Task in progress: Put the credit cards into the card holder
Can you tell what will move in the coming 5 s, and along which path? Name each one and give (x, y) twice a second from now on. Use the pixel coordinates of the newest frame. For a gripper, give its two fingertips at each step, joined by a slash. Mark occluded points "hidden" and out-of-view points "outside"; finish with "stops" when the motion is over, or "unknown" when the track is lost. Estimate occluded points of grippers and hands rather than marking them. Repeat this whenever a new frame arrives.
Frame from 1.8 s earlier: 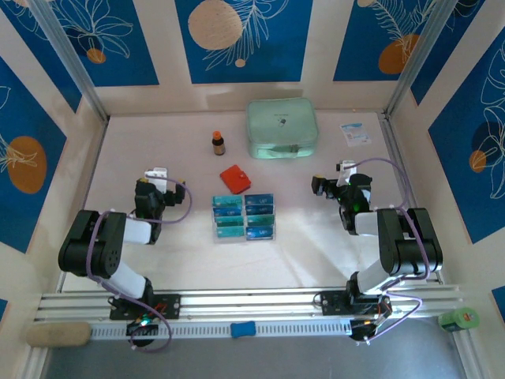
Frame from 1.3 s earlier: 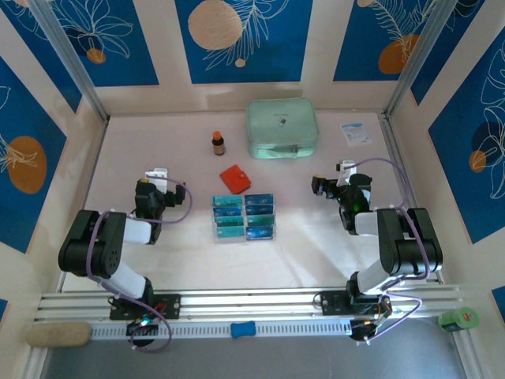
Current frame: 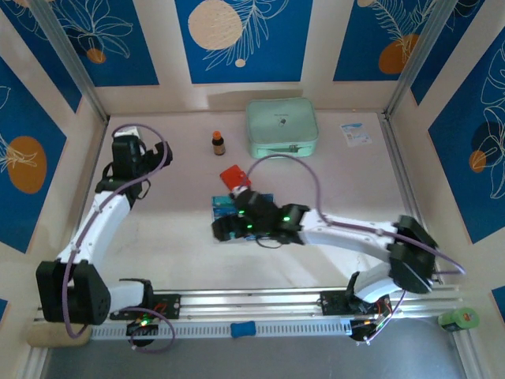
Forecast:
clear stand with credit cards: (244, 217) (244, 217) (257, 211) (299, 201) (314, 201) stops
robot's left gripper: (135, 159)/(162, 149) (118, 151)/(144, 137) (120, 154)/(146, 140) (122, 157)/(148, 144) (133, 165)/(156, 151) (169, 186)/(192, 176) (176, 200)/(199, 190) (178, 200)/(201, 190) (181, 201)/(204, 191) (182, 199)/(206, 190) (186, 198)/(207, 185)
robot's right gripper: (219, 226)/(243, 219) (172, 247)/(196, 234) (192, 236)/(215, 225) (236, 214)/(260, 208) (242, 197)/(267, 192) (261, 187)/(284, 187) (246, 187)/(260, 189) (251, 182)/(261, 186) (246, 178)/(254, 182) (246, 180)/(246, 181) (243, 179)/(243, 180)

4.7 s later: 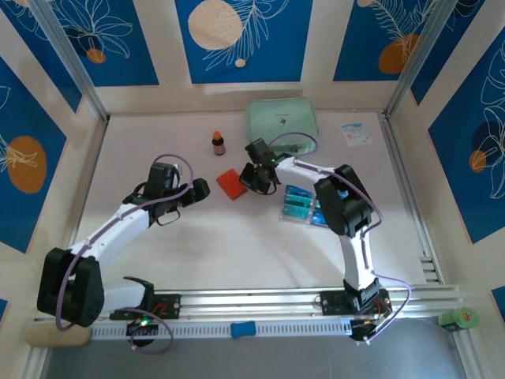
red card holder: (232, 184) (227, 182) (219, 177) (212, 175) (211, 177) (216, 182) (221, 186) (222, 187) (222, 186) (222, 183) (222, 179)
robot's left gripper: (182, 199)/(206, 190) (192, 195)/(208, 178) (197, 184)/(204, 165) (204, 176)/(207, 161) (205, 170)/(205, 165) (213, 172)/(213, 171) (222, 176)/(223, 175) (222, 177)/(223, 176) (222, 178)/(222, 177) (221, 169)/(221, 168) (222, 169)/(222, 168)
robot's right gripper: (246, 184)/(246, 184) (237, 178)/(237, 178) (233, 173)/(233, 173) (224, 172)/(224, 172) (224, 177)/(224, 177) (241, 180)/(249, 188) (229, 179)/(246, 179) (227, 186)/(241, 185) (231, 187)/(240, 186) (259, 193)/(267, 193) (252, 178)/(268, 182)

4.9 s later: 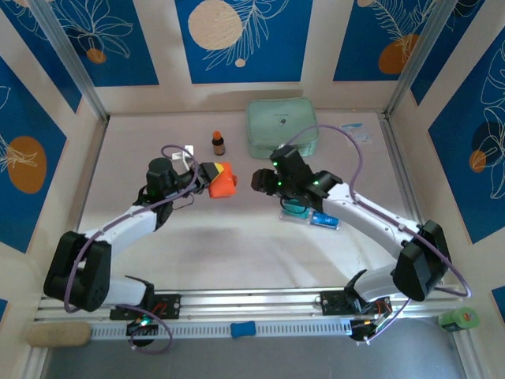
red card holder: (222, 180) (222, 175) (223, 171) (223, 166) (222, 163) (222, 162) (224, 169) (226, 181) (228, 192) (229, 201) (232, 210)
robot's left gripper: (221, 169)/(221, 168) (222, 164)/(223, 163) (222, 160)/(222, 159) (222, 154)/(221, 153) (221, 151)/(220, 150) (221, 152)/(221, 150) (225, 158)/(224, 151) (222, 169)/(224, 155) (207, 177)/(223, 167) (209, 186)/(233, 184) (197, 201)/(224, 203)
robot's right gripper: (256, 182)/(270, 184) (233, 174)/(247, 181) (239, 171)/(245, 176) (235, 164)/(239, 170) (232, 161)/(233, 165) (231, 161)/(231, 163) (235, 169)/(235, 169) (241, 181)/(241, 181) (241, 187)/(241, 187) (239, 194)/(239, 195) (243, 204)/(243, 205)

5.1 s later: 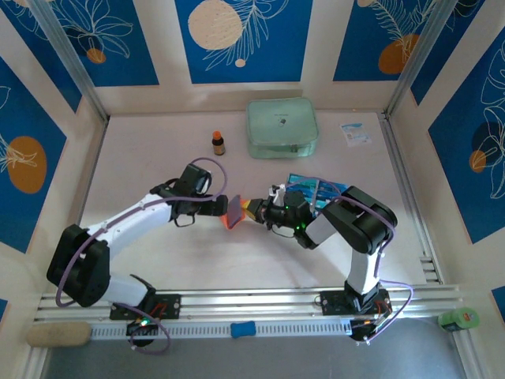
red card holder: (233, 212) (229, 220) (227, 226) stops
clear stand with credit cards: (314, 201) (314, 201) (314, 201) (314, 201) (314, 201) (314, 201) (314, 201) (316, 198) (319, 191) (319, 186) (319, 186)
robot's left gripper: (195, 204)/(222, 206) (189, 217)/(216, 219) (188, 219)/(214, 222) (188, 216)/(215, 220) (189, 216)/(216, 220) (190, 213)/(217, 216) stops
robot's right gripper: (244, 206)/(244, 206) (247, 216)/(247, 216) (245, 220)/(251, 226) (246, 206)/(251, 208) (237, 218)/(238, 218) (246, 217)/(252, 219) (270, 220)/(275, 221) (280, 220)/(284, 220) (288, 190)/(292, 190) (256, 200)/(265, 199) (250, 224)/(259, 224)

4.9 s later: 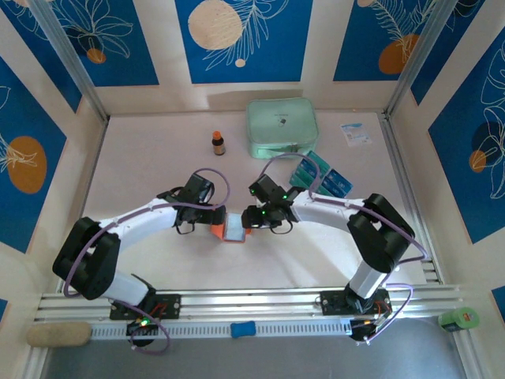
red card holder: (229, 227) (233, 228) (238, 230) (240, 230) stops
robot's left gripper: (192, 212)/(219, 215) (193, 212)/(219, 216) (199, 217)/(225, 222) (196, 217)/(222, 224) (197, 217)/(223, 224) (196, 214)/(222, 220) (195, 212)/(222, 217) (195, 216)/(222, 221) (194, 222)/(221, 226) (199, 218)/(225, 223) (202, 217)/(229, 221)
robot's right gripper: (248, 223)/(260, 222) (260, 225)/(261, 225) (273, 227)/(273, 227) (272, 228)/(277, 229) (262, 213)/(262, 213) (242, 221)/(243, 221) (238, 225)/(239, 225) (238, 224)/(238, 224) (252, 217)/(253, 218) (257, 220)/(258, 221) (258, 221)/(259, 221)

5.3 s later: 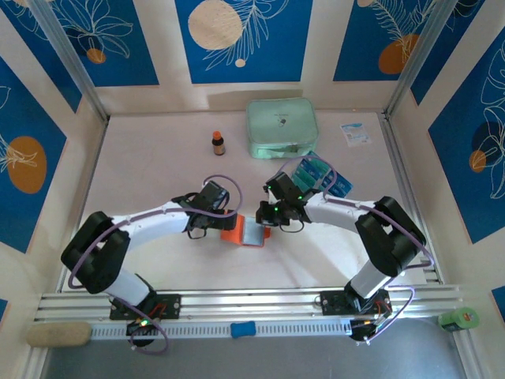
robot's left gripper: (203, 216)/(230, 220) (207, 216)/(233, 220) (212, 218)/(238, 222) (218, 218)/(243, 222) (219, 222)/(241, 225) (218, 221)/(241, 225) (219, 210)/(244, 213) (239, 209)/(262, 210) (234, 224)/(256, 224) (233, 225)/(255, 225) (230, 227)/(253, 230)
robot's right gripper: (259, 220)/(260, 220) (259, 224)/(260, 224) (256, 224)/(256, 224) (255, 224)/(255, 224) (255, 223)/(256, 223) (256, 221)/(260, 222) (262, 220)/(263, 221) (274, 219)/(275, 219) (265, 222)/(266, 222) stops

